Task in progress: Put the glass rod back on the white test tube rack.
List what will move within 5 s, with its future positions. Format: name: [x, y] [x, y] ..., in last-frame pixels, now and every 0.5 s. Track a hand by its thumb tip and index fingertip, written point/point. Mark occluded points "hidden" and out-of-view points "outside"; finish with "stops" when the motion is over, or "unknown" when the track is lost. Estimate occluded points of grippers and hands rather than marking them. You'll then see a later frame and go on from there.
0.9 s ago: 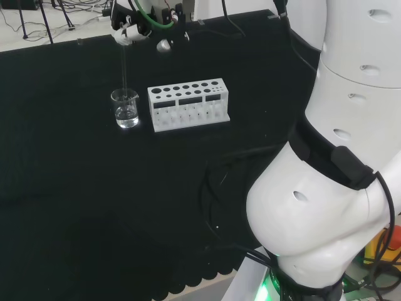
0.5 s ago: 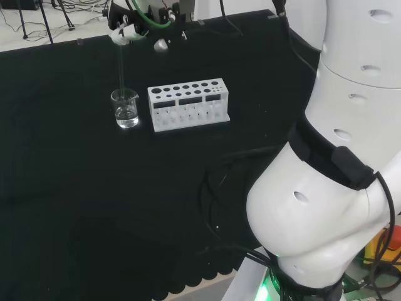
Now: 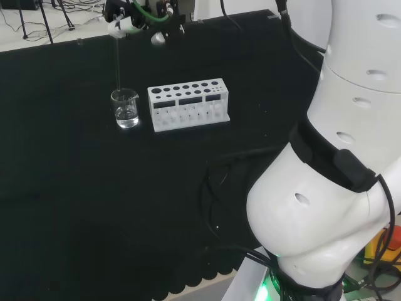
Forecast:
clear glass rod: [118, 58] [119, 48] [148, 39] [178, 38] [189, 41] [185, 45] [184, 47] [185, 52] [186, 57] [187, 64] [188, 68]
five-fingered robot hand: [113, 28]/[117, 34] [114, 17]/[118, 24] [143, 9]/[147, 16] [174, 9]/[178, 16] [185, 13]/[188, 20] [182, 17]/[185, 24] [181, 19]/[184, 26] [182, 23]/[185, 30] [183, 28]/[186, 35] [184, 37]/[187, 44] [185, 42]/[188, 48]

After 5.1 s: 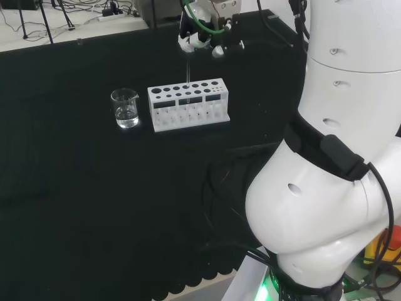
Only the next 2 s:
clear glass rod: [188, 69] [188, 73] [188, 76] [187, 78] [186, 78]
five-fingered robot hand: [185, 43]/[189, 49] [186, 47]/[189, 54] [186, 49]/[190, 57] [185, 45]/[193, 57] [184, 40]/[195, 55]

